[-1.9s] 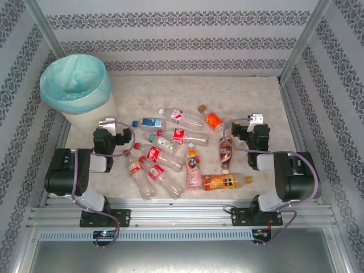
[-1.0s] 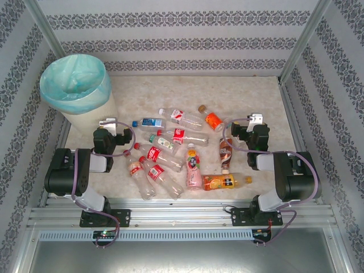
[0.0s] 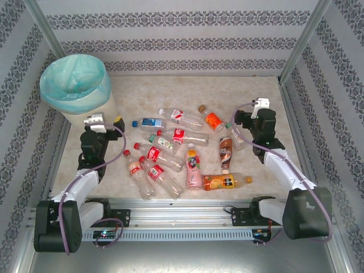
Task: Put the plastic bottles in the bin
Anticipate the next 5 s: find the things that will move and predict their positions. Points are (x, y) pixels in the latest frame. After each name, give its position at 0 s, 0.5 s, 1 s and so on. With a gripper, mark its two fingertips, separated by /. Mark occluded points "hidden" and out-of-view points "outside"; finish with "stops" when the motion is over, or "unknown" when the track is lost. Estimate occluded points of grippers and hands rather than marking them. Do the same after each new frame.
clear cola bottle with red label: (162, 178) (162, 178) (162, 178) (162, 178) (161, 178) (160, 178) (161, 171) (165, 142) (165, 133) (162, 135) (156, 127)
robot's left gripper: (99, 118)/(118, 117) (123, 113)/(139, 114) (128, 137)/(144, 137) (127, 148)/(144, 146) (123, 149)/(141, 146) (121, 148)/(140, 145) (119, 136)/(138, 134) (135, 118)/(151, 117) (146, 116)/(157, 114) (148, 113)/(153, 112) (143, 108)/(147, 107)
robot's right gripper: (240, 110)/(260, 111) (199, 123)/(214, 116) (170, 174)/(179, 164) (164, 189)/(174, 177) (162, 191)/(172, 180) (163, 189)/(171, 181) (165, 182)/(172, 175) (171, 152)/(178, 147) (168, 148)/(175, 144) (166, 151)/(172, 147) (160, 152)/(175, 139)

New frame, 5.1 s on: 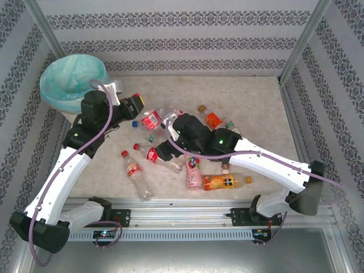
clear cola bottle with red label: (154, 124) (113, 72) (84, 78) (91, 64) (69, 63) (82, 89) (85, 97) (86, 101) hidden (88, 101) (88, 101)
robot's left gripper: (138, 101)/(142, 100) (91, 49)/(98, 48) (68, 53)/(76, 52) (66, 39)/(73, 38) (46, 34)/(53, 32) (74, 75)/(80, 73) (71, 66)/(85, 63) (68, 61)/(82, 58) (114, 55)/(129, 58) (174, 116)/(184, 125) (153, 120)/(166, 126)
robot's right gripper: (158, 148)/(174, 134) (163, 130)/(183, 112) (159, 133)/(177, 115) (156, 134)/(174, 117) (156, 135)/(174, 118) (159, 137)/(177, 121) (159, 136)/(177, 121) (161, 135)/(179, 121) (184, 135)/(203, 129) (210, 161)/(230, 163) (171, 166)/(188, 162)

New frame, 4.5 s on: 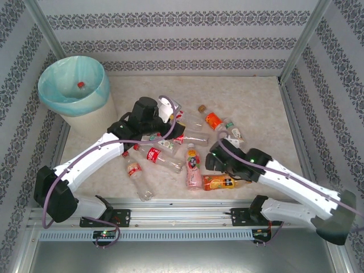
clear cola bottle with red and gold label: (137, 177) (137, 177) (137, 177) (137, 177) (140, 174) (154, 151) (170, 123) (180, 119) (190, 114) (192, 112) (185, 115)
robot's left gripper: (175, 117)/(184, 126) (152, 120)/(165, 126) (85, 116)/(106, 116) (58, 114)/(82, 111) (63, 111)/(87, 109) (75, 89)/(101, 89) (133, 80)/(149, 83) (181, 89)/(192, 94) (194, 88)/(202, 91) (190, 87)/(199, 91) (182, 85)/(191, 89)
robot's right gripper: (211, 161)/(230, 164) (170, 166)/(187, 162) (136, 181)/(150, 170) (136, 187)/(147, 175) (143, 185)/(150, 178) (156, 160)/(164, 154) (177, 134)/(186, 131) (196, 126)/(206, 124) (193, 126)/(201, 124) (181, 129)/(188, 127) (176, 129)/(183, 126)

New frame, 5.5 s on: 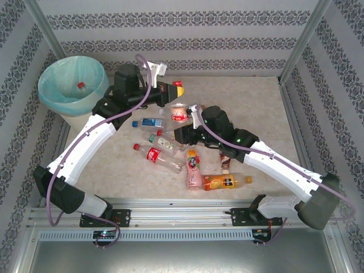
clear cola bottle with red and gold label: (180, 117) (176, 116) (149, 97) (119, 78) (105, 71) (101, 66) (100, 61) (94, 74) (88, 87) (87, 91) (89, 91)
robot's left gripper: (180, 89)/(181, 90) (170, 87)/(172, 88) (137, 70)/(140, 70) (101, 53)/(106, 53) (84, 47)/(89, 46) (81, 49)/(86, 48) (76, 39)/(81, 37) (25, 32)/(31, 29) (63, 71)/(67, 69) (82, 74)/(86, 74) (82, 73)/(87, 72)
robot's right gripper: (174, 132)/(181, 129) (172, 133)/(184, 129) (170, 132)/(185, 126) (178, 129)/(192, 123) (180, 133)/(193, 127) (177, 141)/(187, 130) (174, 147)/(183, 135) (171, 141)/(179, 129) (169, 144)/(177, 131) (160, 145)/(169, 132) (159, 148)/(167, 134)

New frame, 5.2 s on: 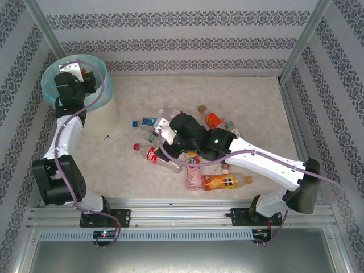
clear cola bottle with red and gold label: (90, 90) (90, 93) (89, 94) hidden (85, 97) stops
clear water bottle with white cap: (183, 119) (183, 119) (183, 119) (183, 119) (183, 119) (183, 119) (183, 118) (182, 114) (182, 109) (182, 103) (181, 97)
robot's left gripper: (80, 74)/(89, 73) (76, 77)/(94, 75) (66, 66)/(85, 63) (125, 60)/(141, 65) (175, 99)/(187, 104) (153, 90)/(169, 93) (135, 92)/(151, 91) (138, 93)/(153, 91) (137, 90)/(153, 89) (137, 86)/(153, 86) (143, 84)/(157, 84)
robot's right gripper: (157, 149)/(165, 136) (160, 135)/(171, 124) (161, 122)/(173, 113) (198, 111)/(212, 112) (195, 120)/(209, 117) (185, 120)/(196, 111) (185, 125)/(193, 115) (185, 127)/(191, 118) (185, 126)/(190, 118) (186, 109)/(192, 101) (185, 111)/(192, 103)

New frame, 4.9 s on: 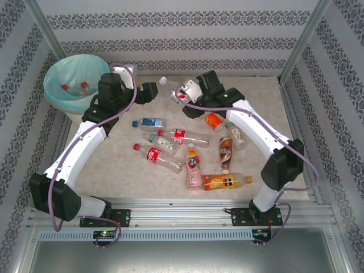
clear water bottle with white cap: (183, 98) (177, 96) (173, 94) (167, 98) (150, 87) (111, 66) (75, 68) (64, 78) (69, 89) (69, 91) (68, 92)
robot's left gripper: (140, 84)/(156, 85) (151, 80)/(163, 81) (156, 73)/(164, 72) (157, 74)/(160, 73) (136, 64)/(141, 64) (89, 39)/(97, 39) (36, 33)/(46, 31) (58, 71)/(65, 70) (67, 81)/(74, 81) (61, 80)/(79, 77) (42, 50)/(65, 47)
robot's right gripper: (186, 109)/(194, 102) (179, 110)/(187, 103) (175, 109)/(183, 101) (170, 114)/(179, 105) (167, 117)/(183, 99) (168, 113)/(185, 95) (153, 117)/(167, 96) (157, 125)/(170, 104) (158, 131)/(171, 110) (158, 131)/(172, 110) (159, 130)/(174, 111)

